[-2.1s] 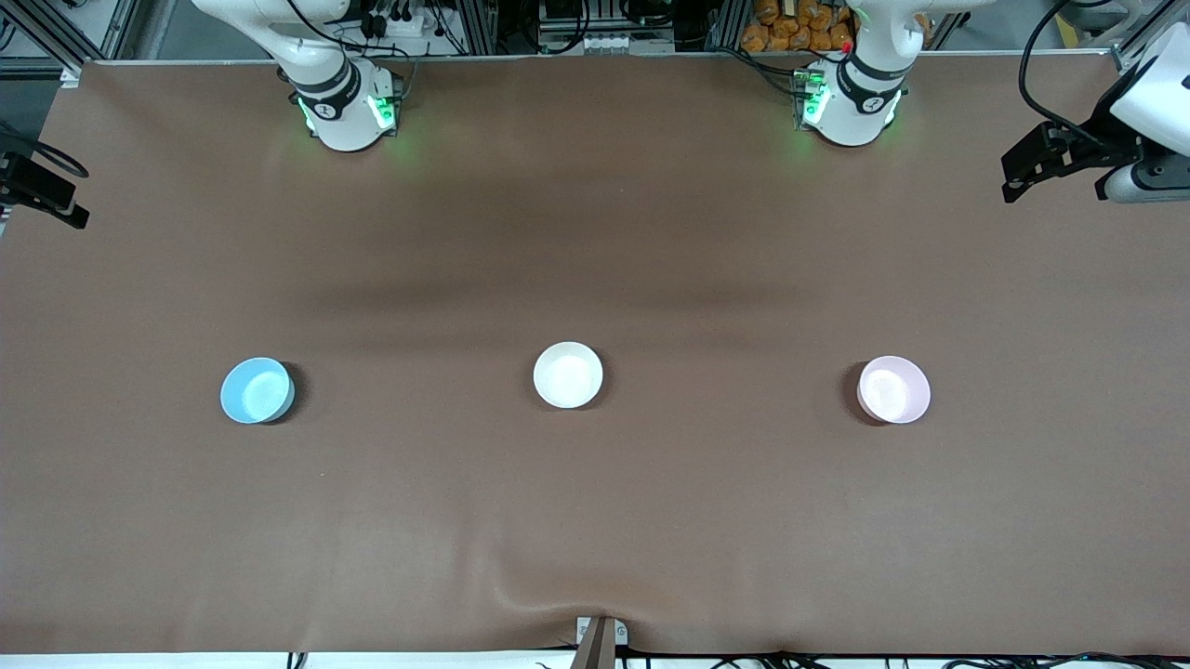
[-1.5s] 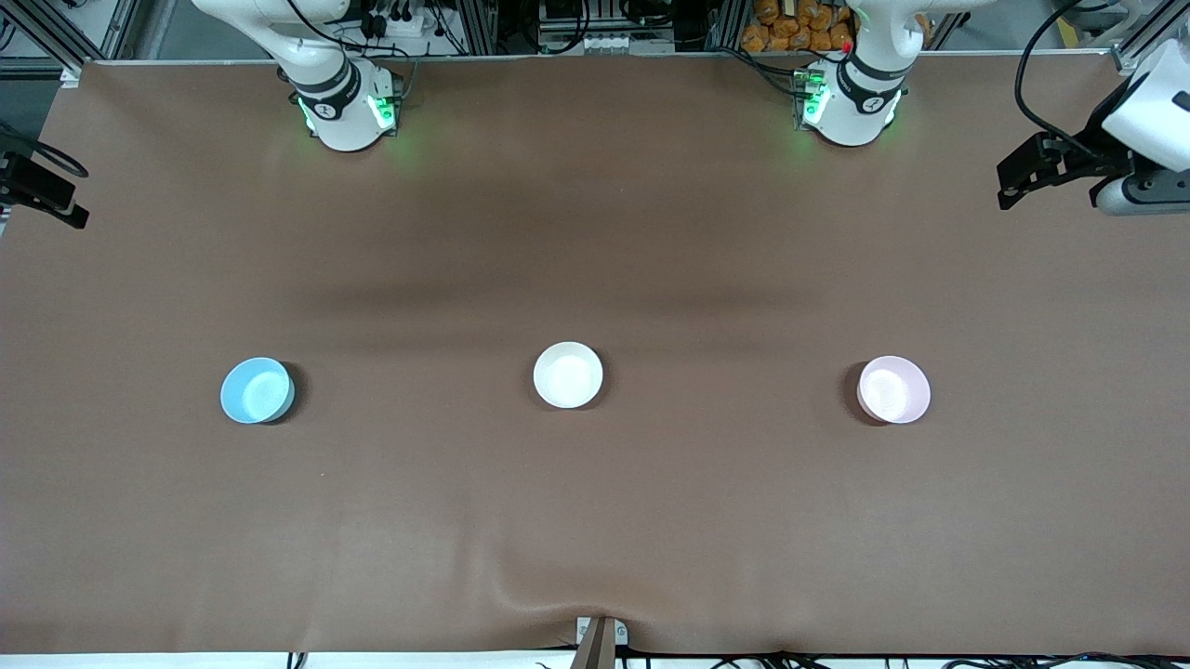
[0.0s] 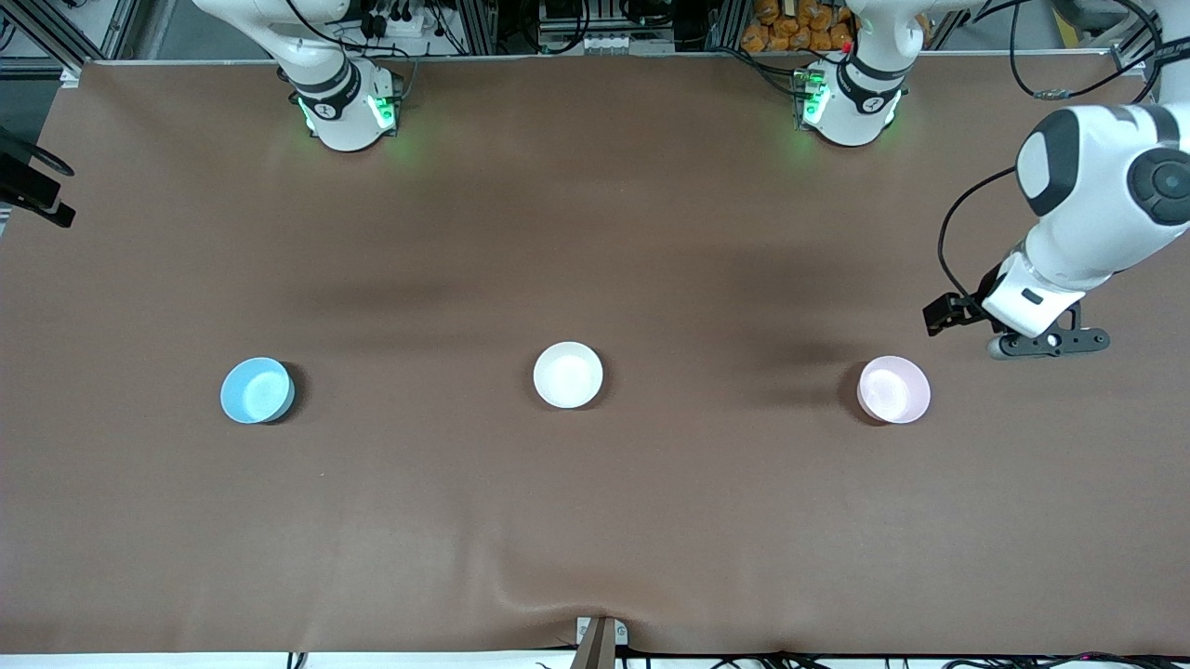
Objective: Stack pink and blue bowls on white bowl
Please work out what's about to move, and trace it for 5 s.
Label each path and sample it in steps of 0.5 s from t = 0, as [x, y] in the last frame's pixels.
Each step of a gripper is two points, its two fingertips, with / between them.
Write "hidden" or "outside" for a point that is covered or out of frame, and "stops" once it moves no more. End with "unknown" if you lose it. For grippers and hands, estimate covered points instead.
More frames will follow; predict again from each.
pink bowl: [894, 390] [894, 390] [894, 390] [894, 390] [894, 390] [894, 390] [894, 390] [896, 390] [898, 388] [884, 374] [828, 354]
robot's left gripper: [932, 331]/[991, 327] [935, 356]/[988, 349] [926, 363]/[974, 354] [925, 376]/[971, 366] [917, 386]/[962, 375] [915, 387]/[954, 377] [912, 386]/[939, 379] [919, 384]/[921, 384] [925, 387]/[926, 386] [915, 371]/[917, 371] [868, 351]/[869, 350]

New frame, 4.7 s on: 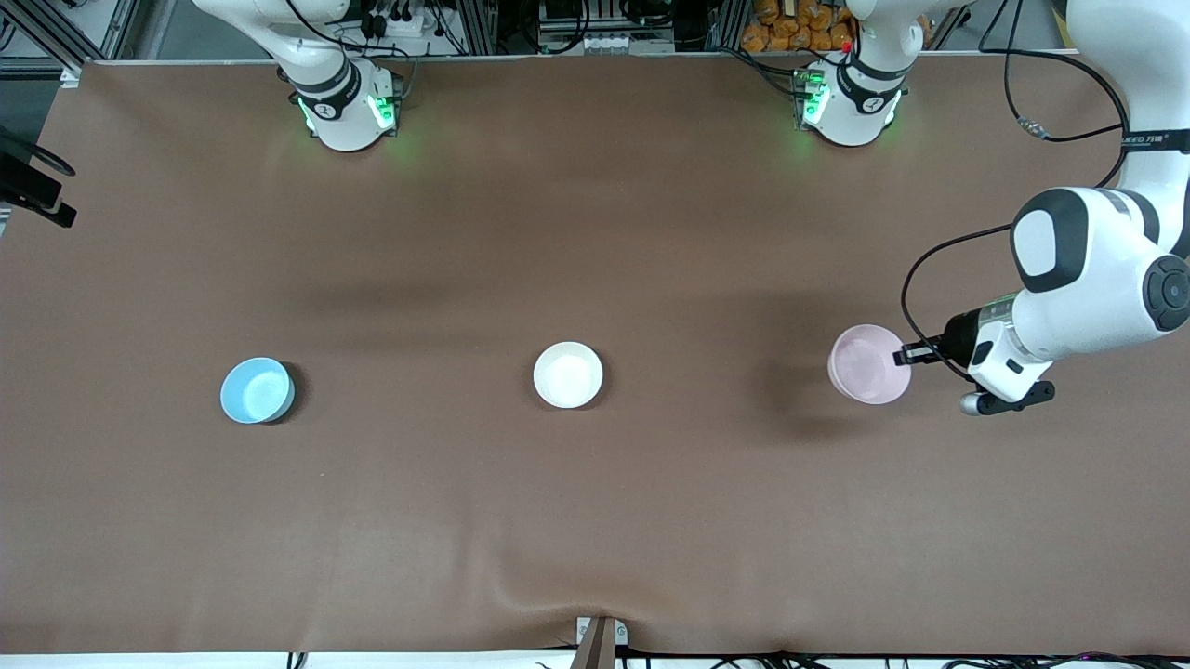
pink bowl: [870, 364] [788, 344] [682, 320] [602, 331] [568, 345] [562, 360] [569, 372] stops
robot's left gripper: [897, 359]/[898, 359] [821, 338]/[823, 337] [711, 307]/[712, 306] [625, 317]/[626, 316] [591, 335]/[592, 335] [592, 351]/[593, 351] [595, 359]/[597, 358] [585, 363]/[607, 355] [603, 359]/[653, 342] [748, 322]/[808, 301] [946, 279]/[1017, 268]
robot's right gripper: outside/[71, 217] outside/[71, 217] outside/[71, 217] outside/[71, 217] outside/[71, 217] outside/[71, 217] outside/[71, 217] outside/[72, 217] outside/[72, 218] [30, 242]/[106, 247] [83, 327]/[146, 333]

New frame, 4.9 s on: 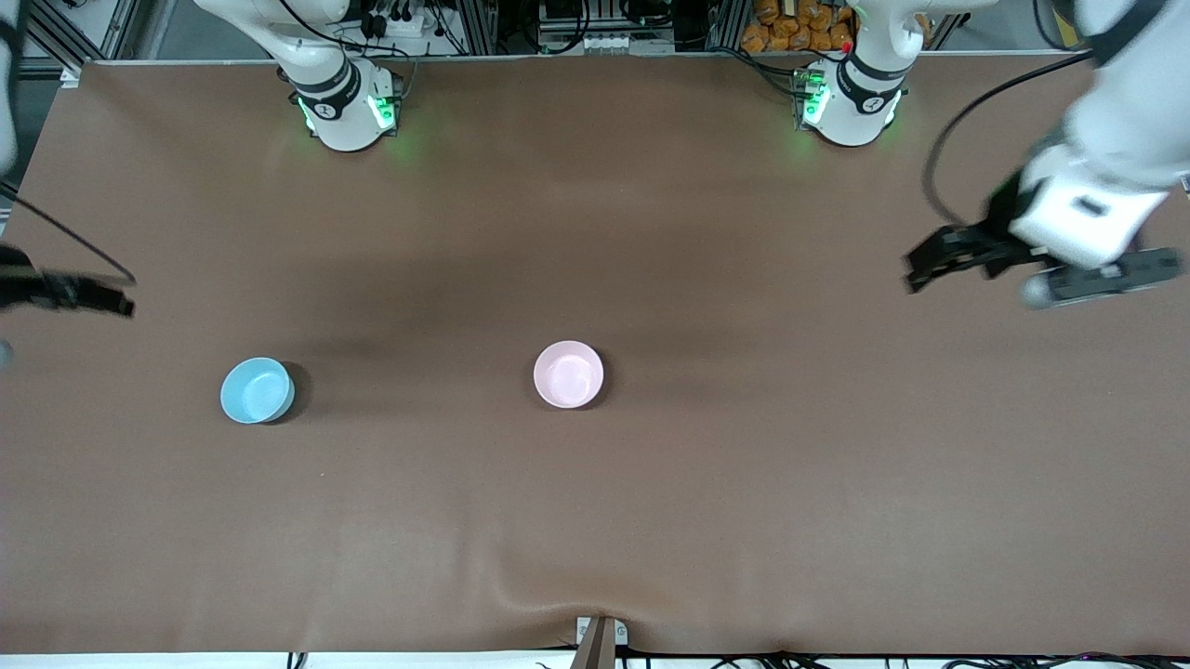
blue bowl: [257, 390] [257, 390] [257, 390] [257, 390] [257, 390] [257, 390] [261, 384] [281, 385] [361, 384] [453, 382] [505, 374]
robot's left gripper: [909, 286]/[978, 272] [977, 252]/[1052, 244] [991, 225]/[1067, 215] [997, 227]/[1072, 216] [1015, 213]/[1092, 200] [1001, 200]/[1078, 188] [997, 199]/[1074, 186] [983, 197]/[1061, 187] [973, 214]/[1050, 205] [979, 212]/[1057, 202] [996, 210]/[1078, 202]
robot's right gripper: [63, 301]/[129, 307] [163, 367]/[218, 372] [186, 371]/[237, 376] [188, 389]/[237, 390] [201, 386]/[245, 386] [221, 385]/[246, 384] [234, 384]/[236, 384] [250, 388]/[251, 388] [367, 393]/[368, 392] [432, 389]/[434, 389] [505, 359]/[506, 359]

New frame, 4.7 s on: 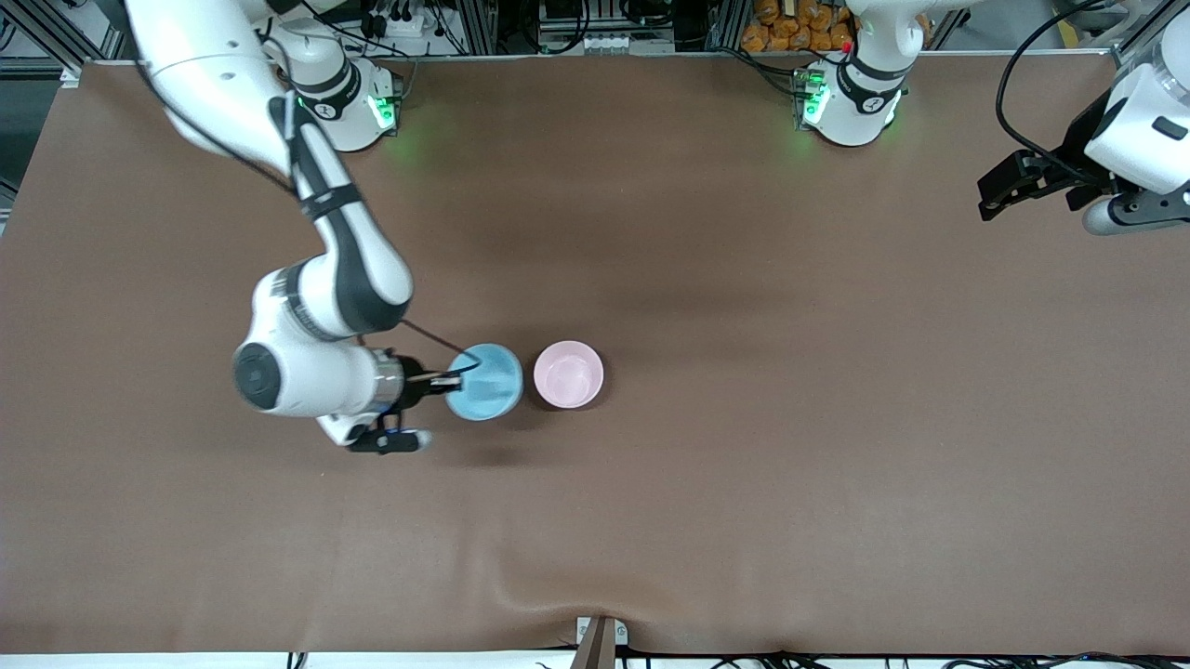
blue bowl: [483, 381] [516, 371] [548, 361] [565, 357] [560, 363] [564, 370] stops
robot's left gripper: [986, 214]/[1065, 204] [1003, 200]/[1087, 191] [1003, 198]/[1088, 192] [1000, 201]/[1086, 197] [999, 201]/[1086, 198] [970, 192]/[1057, 194] [957, 168]/[1048, 172] [971, 165]/[1062, 166] [971, 169]/[1061, 170] [976, 186]/[1063, 185] [993, 205]/[1077, 201]
robot's right gripper: [461, 382]/[462, 382] [505, 357]/[506, 357] [539, 351]/[541, 351] [537, 359]/[539, 359] [532, 361]/[533, 361] [534, 367]/[536, 368] [522, 368]/[549, 369] [491, 380]/[539, 384] [287, 371]/[345, 373] [121, 304]/[189, 303] [66, 234]/[138, 234]

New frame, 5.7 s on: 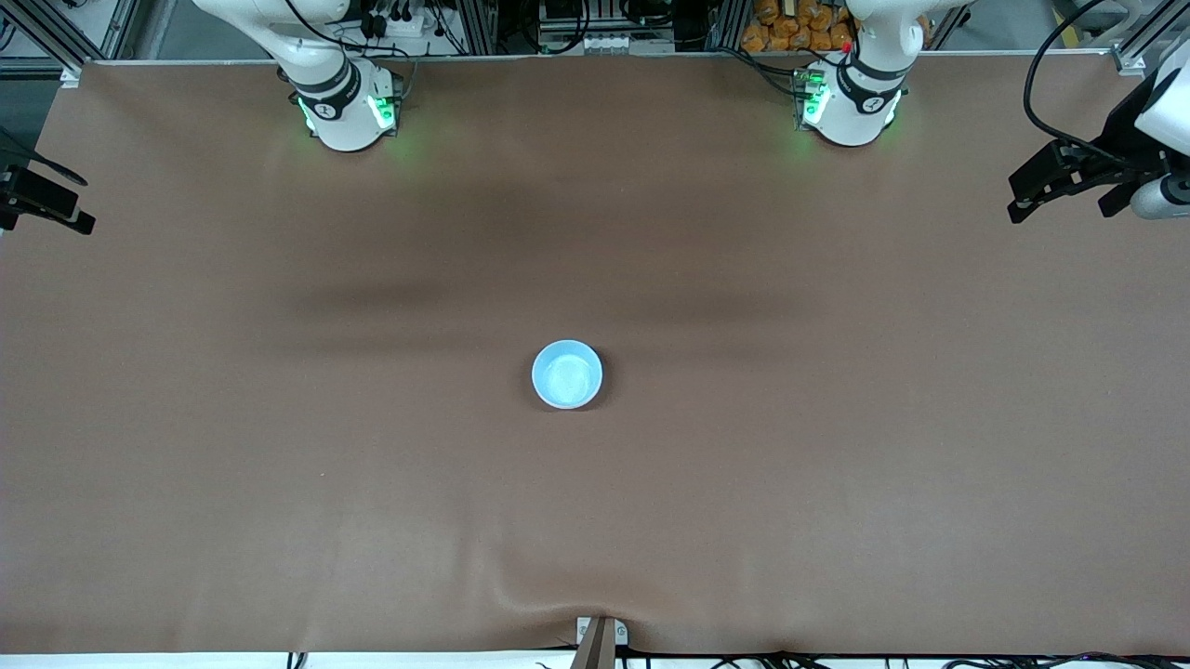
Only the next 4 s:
robot's left gripper: [1015, 217]/[1098, 210] [1007, 218]/[1090, 214] [1012, 212]/[1092, 207] [1006, 205]/[1086, 201] [1028, 199]/[1110, 193] [1034, 196]/[1115, 189] [1029, 192]/[1109, 184] [1009, 190]/[1087, 183] [1003, 190]/[1080, 183]
robot's right gripper: [19, 221]/[91, 225] [24, 221]/[94, 230] [28, 219]/[98, 230] [41, 224]/[114, 228] stops

